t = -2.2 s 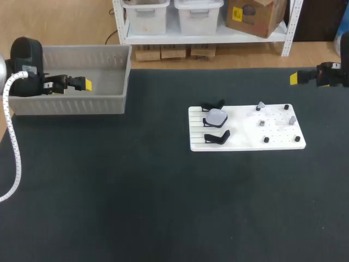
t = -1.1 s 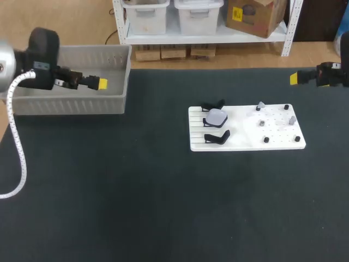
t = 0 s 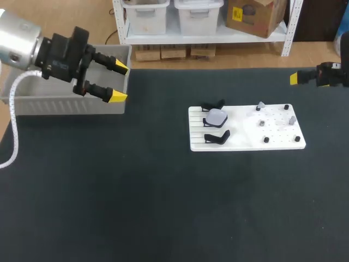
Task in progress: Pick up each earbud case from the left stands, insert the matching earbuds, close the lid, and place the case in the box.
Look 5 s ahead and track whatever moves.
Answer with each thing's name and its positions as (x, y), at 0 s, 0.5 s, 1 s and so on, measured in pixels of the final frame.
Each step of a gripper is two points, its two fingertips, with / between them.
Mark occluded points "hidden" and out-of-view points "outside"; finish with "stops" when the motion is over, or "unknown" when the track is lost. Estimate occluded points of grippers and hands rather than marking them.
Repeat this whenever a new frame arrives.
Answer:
robot's left gripper: (127, 72)/(125, 97) (147, 80)/(145, 104) (166, 87)/(164, 110) (183, 92)/(181, 116) (187, 104)/(187, 117) (195, 108)/(195, 125) (202, 111)/(202, 124) (206, 112)/(206, 124) (209, 113)/(208, 124) (211, 113)/(210, 124) (214, 114)/(213, 123)

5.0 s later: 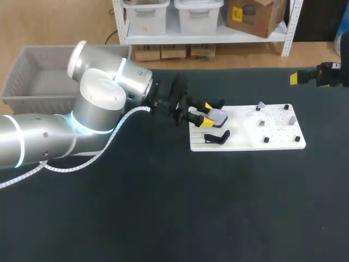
lavender earbud case: (216, 116) (217, 114) (218, 106) (218, 101) stops
robot's left gripper: (214, 114)/(213, 123) (215, 115)/(214, 120) (216, 106)/(215, 112) (218, 98)/(218, 106) (217, 100)/(216, 108) (219, 103)/(218, 110) stops
robot's right gripper: (292, 81)/(317, 83) (292, 81)/(317, 83) (292, 81)/(317, 83) (292, 81)/(317, 83) (292, 81)/(317, 83) (292, 81)/(317, 83) (281, 92)/(305, 90) (255, 117)/(278, 110) (232, 114)/(255, 107) (224, 112)/(248, 107) (221, 110)/(246, 106)

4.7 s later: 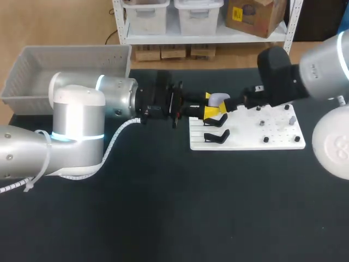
robot's right gripper: (222, 110)/(247, 106) (221, 109)/(246, 105) (228, 88)/(253, 86) (247, 83)/(273, 72) (259, 90)/(287, 76) (270, 101)/(302, 88) (280, 113)/(314, 101) (281, 114)/(315, 101) (279, 125)/(311, 111) (285, 124)/(301, 117) (287, 124)/(301, 118)

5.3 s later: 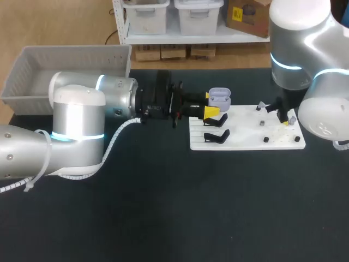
lavender earbud case: (219, 100) (219, 100) (219, 100) (219, 100) (219, 100) (222, 102) (225, 104) stops
lavender earbud: (292, 120) (292, 120) (292, 120) (293, 114) (300, 108) (296, 107) (288, 106) (273, 105) (271, 104) (262, 104) (246, 102)
robot's left gripper: (219, 102)/(219, 109) (219, 102)/(219, 109) (219, 102)/(219, 109) (219, 102)/(219, 109) (219, 102)/(219, 109) (219, 102)/(219, 109) (224, 106)/(224, 113) (227, 107)/(227, 114) stops
robot's right gripper: (288, 123)/(301, 118) (289, 123)/(299, 120) (291, 122)/(297, 120) (291, 117)/(297, 115) (297, 110)/(304, 108) (290, 107)/(297, 106) (285, 109)/(293, 108) (271, 107)/(279, 107) (268, 106)/(276, 106) (258, 107)/(266, 107) (240, 103)/(248, 104)

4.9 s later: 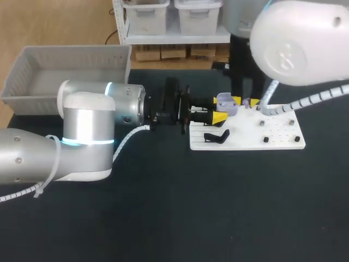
lavender earbud: (246, 103) (244, 99) (243, 100) (236, 99) (233, 99) (230, 99) (230, 101) (232, 102) (232, 105) stops
robot's right gripper: (244, 105)/(252, 106) (241, 101)/(249, 102) (242, 101)/(249, 103) (235, 100)/(242, 102) (232, 100)/(239, 102) (229, 100)/(236, 102) (230, 101)/(236, 103) (231, 102)/(237, 104) (221, 92)/(251, 103) (258, 80)/(282, 89) (264, 83)/(280, 87)

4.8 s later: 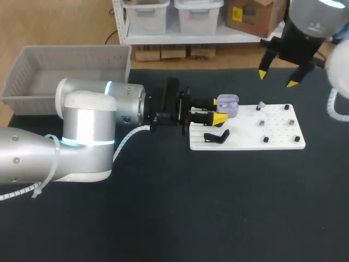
lavender earbud: (261, 105) (261, 105) (261, 105) (261, 105) (261, 105) (261, 103) (261, 96) (260, 90) (241, 94) (230, 94) (229, 96)
robot's right gripper: (265, 78)/(287, 85) (259, 91)/(273, 95) (259, 101)/(272, 106) (257, 105)/(270, 109) (257, 105)/(267, 109) (259, 105)/(264, 107) (261, 95)/(267, 97) (258, 90)/(264, 92) (237, 95)/(244, 96) (226, 95)/(233, 95) (224, 94)/(231, 95)

